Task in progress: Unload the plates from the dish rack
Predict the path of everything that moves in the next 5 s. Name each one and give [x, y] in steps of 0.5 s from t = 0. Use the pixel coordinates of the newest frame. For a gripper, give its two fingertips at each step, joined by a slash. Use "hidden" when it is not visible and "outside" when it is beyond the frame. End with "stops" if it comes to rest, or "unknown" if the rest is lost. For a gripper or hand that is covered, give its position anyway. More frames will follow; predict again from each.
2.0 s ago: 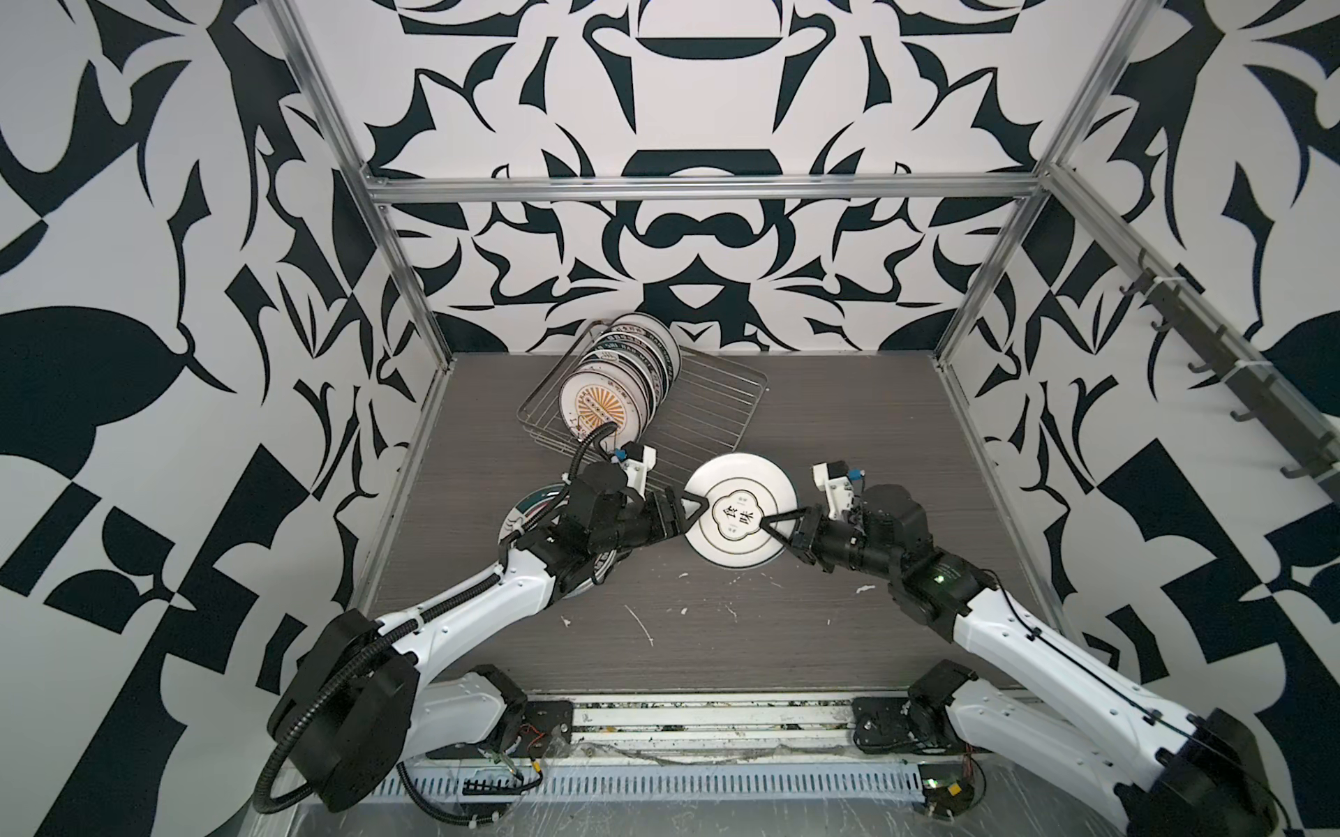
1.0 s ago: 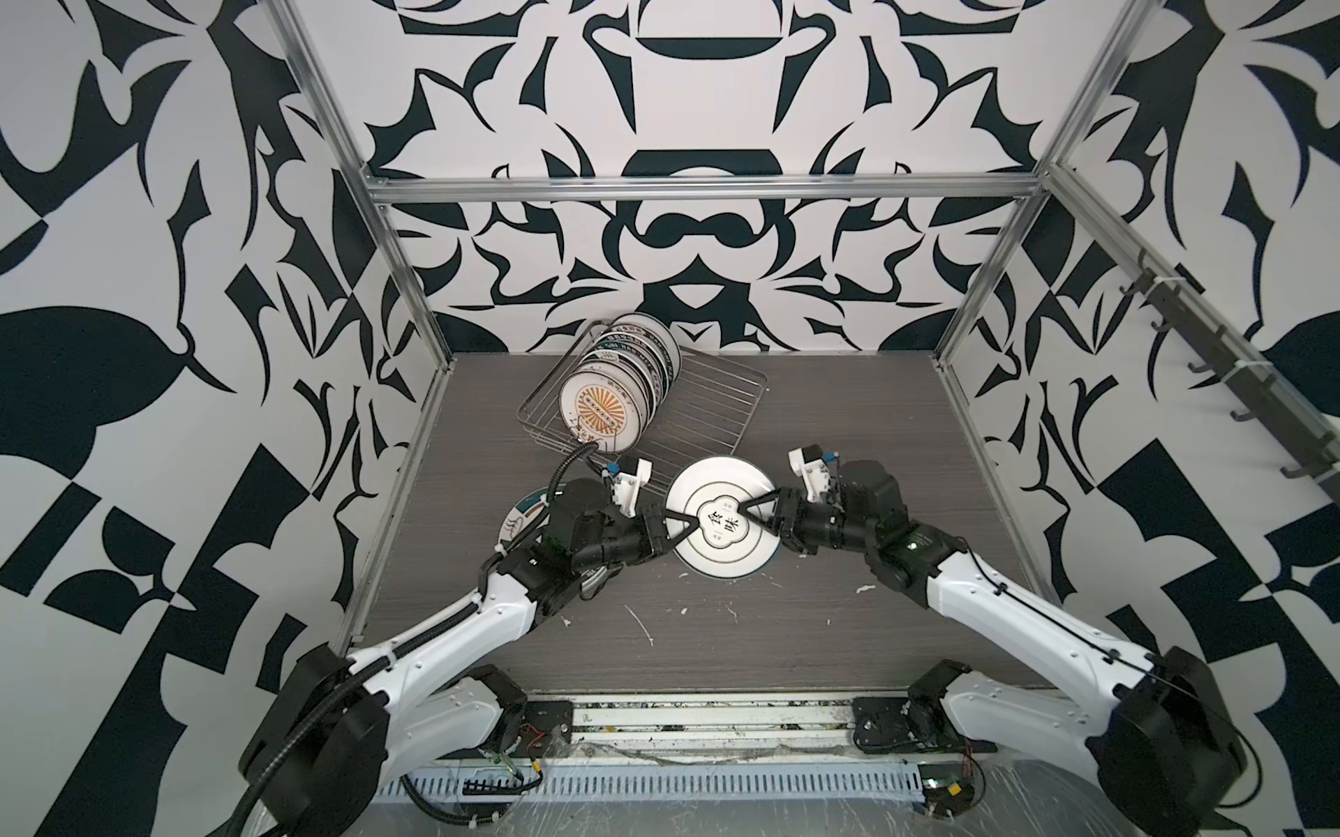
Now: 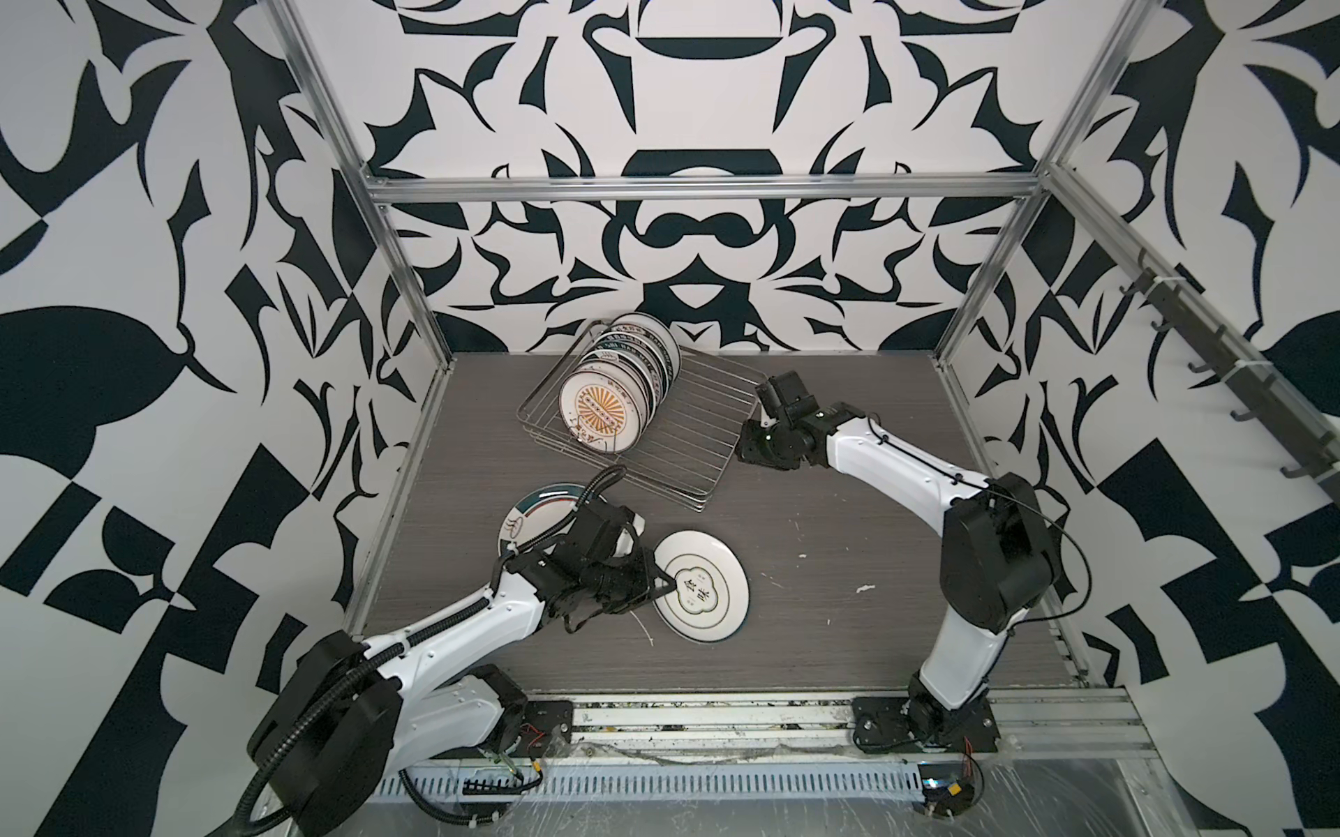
orange sunburst plate: [599, 410] [599, 410] [599, 410] [608, 419] [621, 428] [632, 433] stops
orange sunburst plate: [605, 402] [605, 402] [605, 402] [612, 409] [624, 418] [634, 423] stops
plate with green and red rim: [611, 391] [611, 391] [611, 391] [617, 399] [628, 407] stops
robot's left gripper: [672, 588]/[675, 587] [677, 594]/[679, 592] [692, 589]/[695, 587] [679, 600]/[693, 595] [682, 592]/[705, 583] [677, 588]/[709, 577] [649, 587]/[691, 576] [602, 570]/[653, 554] [547, 552]/[599, 525] [534, 550]/[583, 518] [535, 545]/[585, 513]
robot's right gripper: [736, 450]/[757, 455] [733, 440]/[754, 444] [728, 445]/[746, 448] [744, 435]/[751, 436] [770, 423]/[773, 424] [761, 417]/[777, 419] [763, 401]/[782, 403] [760, 366]/[781, 364] [665, 384]/[676, 373] [652, 408]/[662, 396] [648, 414]/[656, 403]

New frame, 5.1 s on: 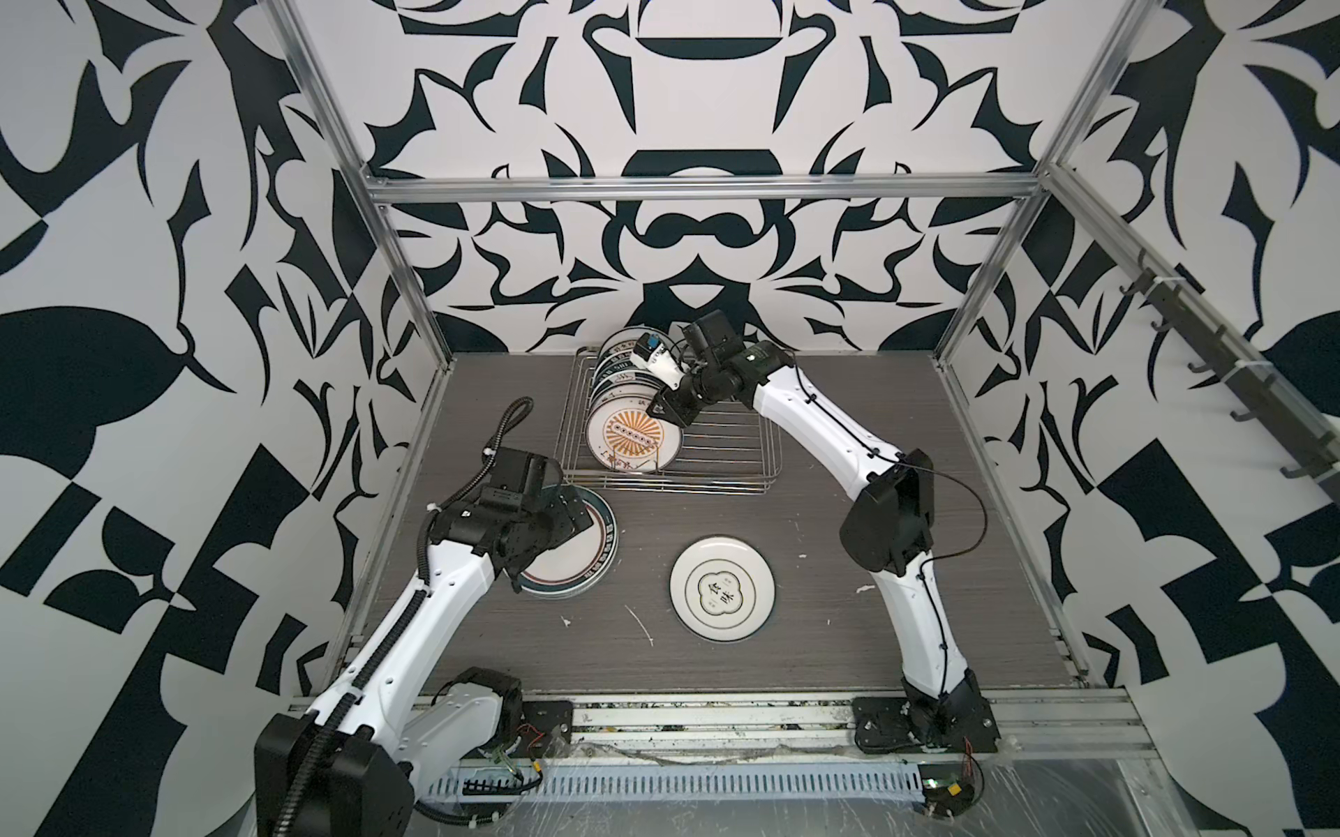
orange sunburst plate: [632, 433] [632, 433] [632, 433] [631, 434] [630, 435] [632, 435] [655, 425] [680, 403] [690, 403] [684, 419] [655, 428]
robot's left gripper: [536, 545]/[585, 513] [536, 541]/[585, 509] [539, 539]/[587, 508] [540, 539]/[588, 507] [544, 533]/[591, 500] [547, 531]/[593, 499] [545, 526]/[589, 493] [561, 510]/[601, 479] [587, 481]/[619, 453] [621, 460]/[643, 437] [633, 447]/[644, 435]
robot's right gripper: [647, 413]/[656, 403] [648, 411]/[655, 401] [645, 408]/[652, 398] [646, 414]/[651, 407] [651, 415]/[652, 413] [659, 415]/[661, 413] [687, 406]/[688, 404] [716, 390]/[718, 388] [745, 381]/[747, 381] [724, 425]/[725, 426] [699, 437]/[700, 438]

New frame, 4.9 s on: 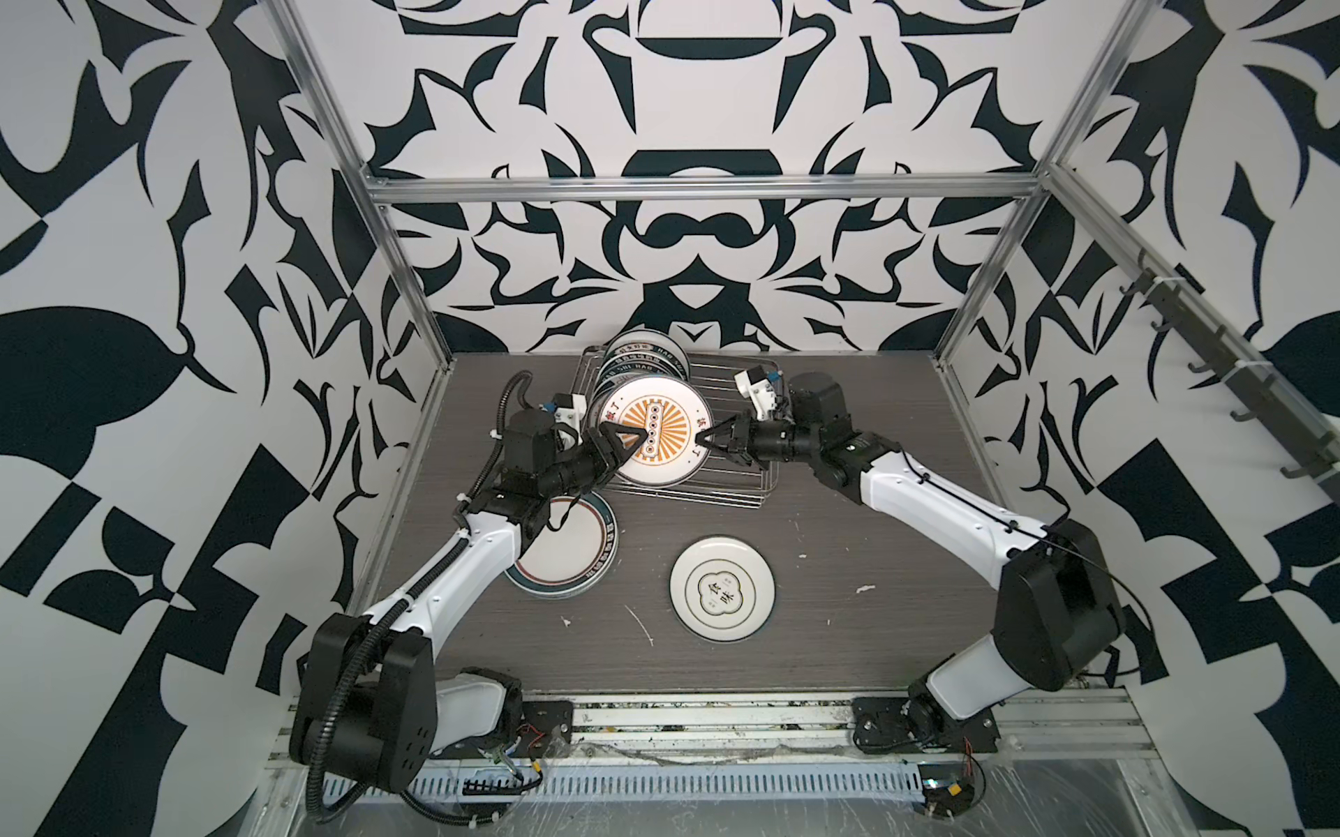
orange sunburst plate: [655, 429] [655, 423] [649, 461] [678, 538] [687, 571] [691, 573] [700, 568] [712, 571] [712, 578] stops
orange sunburst plate: [634, 425] [634, 425] [634, 425] [634, 425] [634, 425] [636, 425] [668, 427] [710, 429] stops
plate with green and red rim: [636, 414] [636, 414] [636, 414] [636, 414] [636, 414] [639, 414] [668, 414] [708, 416] stops
wire dish rack: [668, 425] [668, 425] [668, 425] [668, 425] [668, 425] [670, 425] [703, 423] [747, 423] stops
robot's left gripper: [631, 451]/[646, 433] [637, 439]/[639, 437] [629, 466]/[632, 463] [653, 543]/[656, 541] [661, 574]/[666, 571] [667, 575]/[672, 573] [675, 568]/[682, 565] [680, 573]/[691, 570] [670, 577]/[692, 570] stops
robot's right gripper: [699, 437]/[700, 438] [696, 434]/[698, 436] [723, 415]/[740, 421] [770, 400]/[797, 404] [764, 417]/[789, 420] [772, 423]/[795, 424] [797, 415]/[819, 418] [832, 411]/[855, 416] [836, 390]/[861, 397] [840, 395]/[867, 402] [826, 388]/[854, 393]

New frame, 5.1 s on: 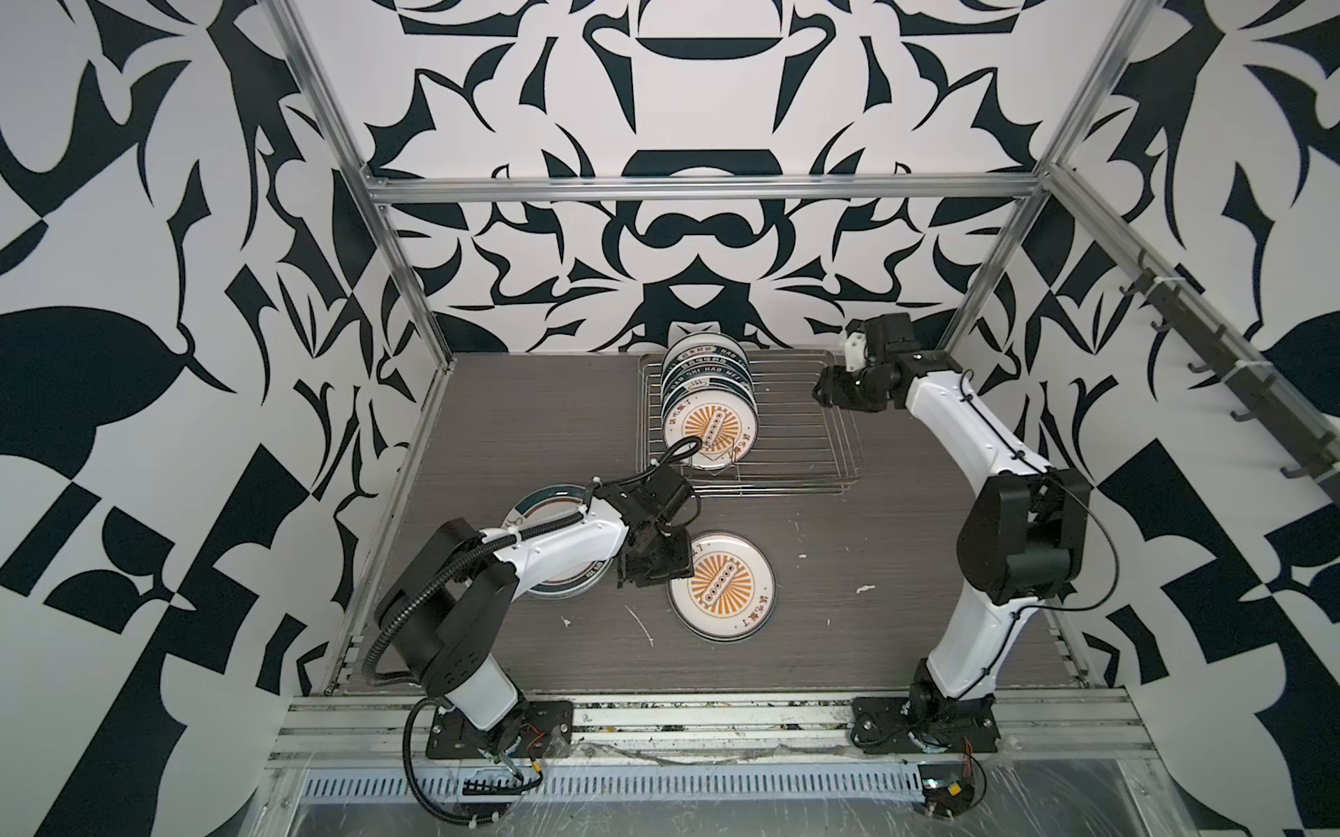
orange sunburst plate: [710, 429] [710, 429] [710, 429] [710, 429] [710, 429] [709, 430] [703, 432] [706, 422] [718, 400] [729, 380] [734, 369]
robot's left gripper: [667, 580]/[693, 574] [640, 569]/[678, 562] [594, 528]/[640, 512] [571, 524]/[620, 505] [565, 527]/[615, 506] [563, 528]/[614, 507] [568, 529]/[618, 509] [573, 528]/[622, 508] [578, 527]/[626, 506] [584, 518]/[632, 498] [597, 499]/[643, 480]
robot's right gripper: [813, 394]/[840, 397] [752, 415]/[776, 406] [735, 411]/[754, 397] [728, 409]/[745, 395] [726, 410]/[739, 398] [729, 412]/[734, 407] [730, 416]/[733, 413] [737, 405]/[739, 403] [750, 392]/[752, 390] [766, 373]/[769, 372] [781, 368]/[783, 368]

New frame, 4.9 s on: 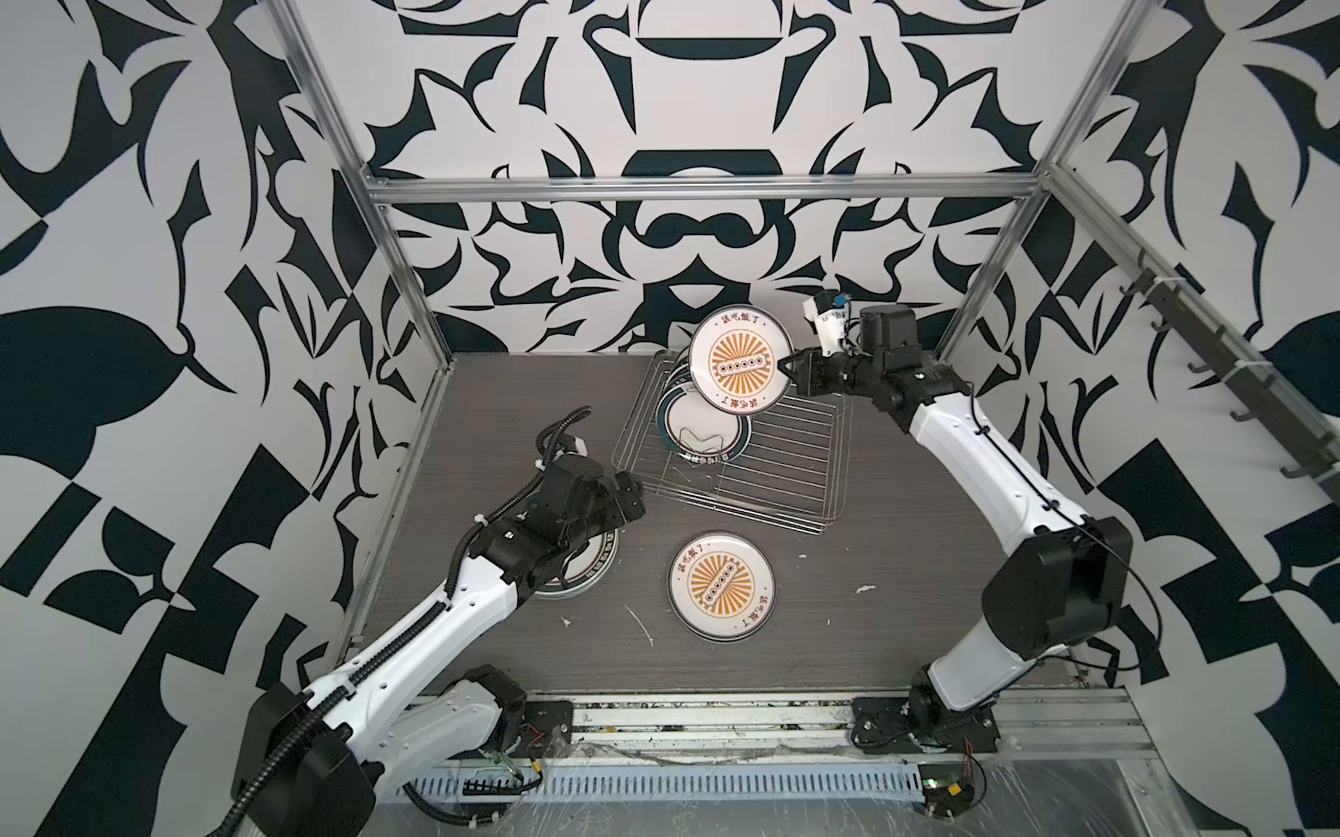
orange sunburst plate: [739, 360] [715, 404] [698, 424] [685, 436] [673, 460] [679, 520] [699, 576] [707, 586] stops
robot's left gripper: [593, 503]/[640, 484] [626, 475]/[666, 458] [656, 454]/[683, 440] [667, 442]/[670, 440] [651, 475]/[653, 473] [647, 558]/[650, 556] [672, 589]/[675, 587] [679, 589]/[683, 587] [685, 592]/[688, 591] [668, 593]/[691, 587] [659, 587]/[688, 580]
robot's right gripper: [779, 364]/[781, 364] [758, 419]/[759, 421] [737, 443]/[739, 445] [724, 439]/[725, 441] [731, 441]/[744, 447] [760, 446]/[779, 445] [761, 440]/[780, 438] [761, 444]/[780, 441] [758, 440]/[777, 436] [753, 449]/[771, 444] [751, 450]/[770, 444]

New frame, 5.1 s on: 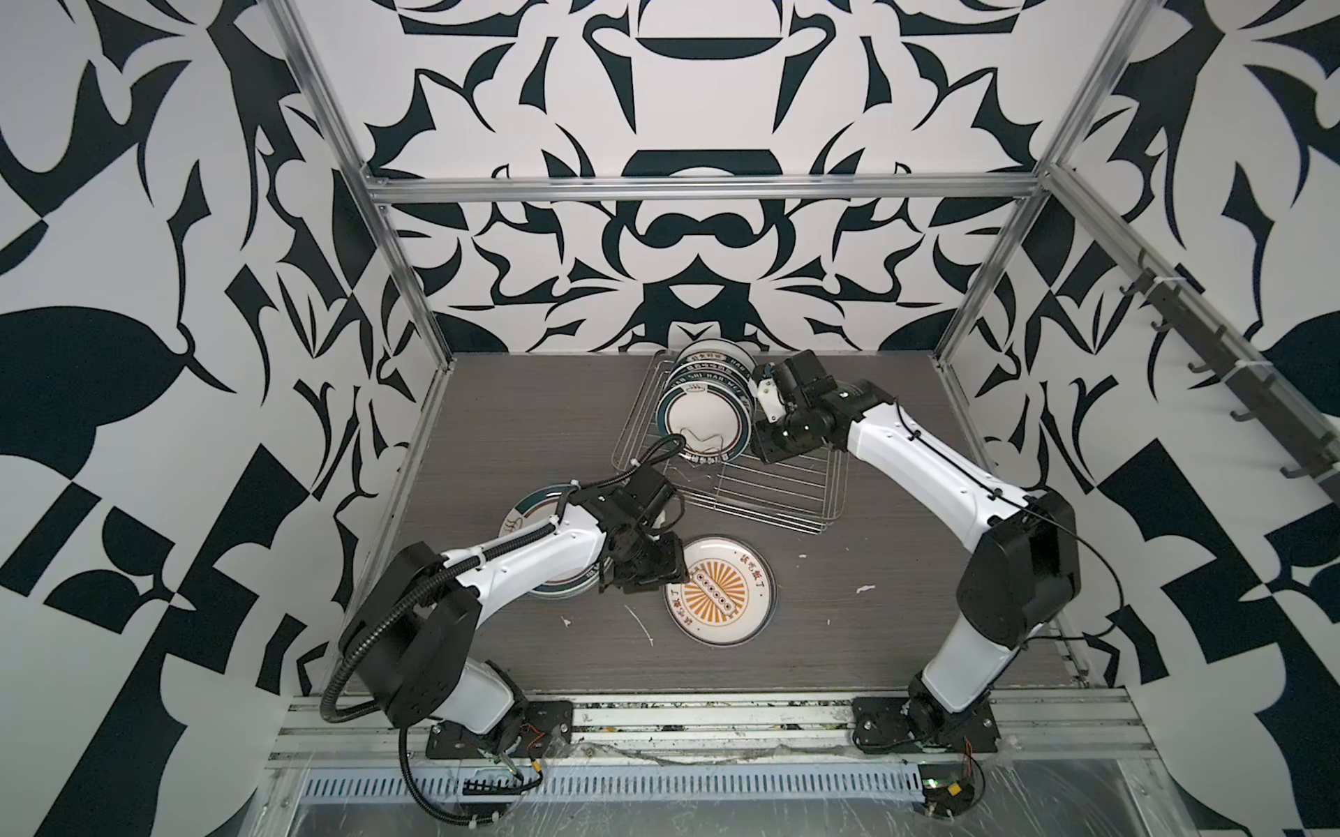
plate with green and red rim: [703, 421] [703, 421] [703, 421] [703, 421] [703, 421] [697, 419] [693, 417] [706, 394] [718, 381] [719, 396] [693, 418]
robot's left gripper: [659, 587]/[689, 580] [655, 583]/[688, 577] [608, 539]/[650, 526] [572, 528]/[623, 509] [572, 532]/[622, 510] [572, 527]/[619, 499] [574, 530]/[620, 500] [581, 524]/[626, 496] [596, 492]/[640, 470] [619, 460]/[655, 439] [638, 451]/[658, 432]
robot's right gripper: [751, 450]/[770, 444] [748, 452]/[766, 445] [719, 414]/[736, 405] [716, 403]/[732, 392] [721, 402]/[736, 391] [717, 406]/[722, 402] [715, 408]/[717, 406] [731, 383]/[733, 381] [760, 383]/[762, 382] [748, 414]/[750, 416] [724, 434]/[725, 436]

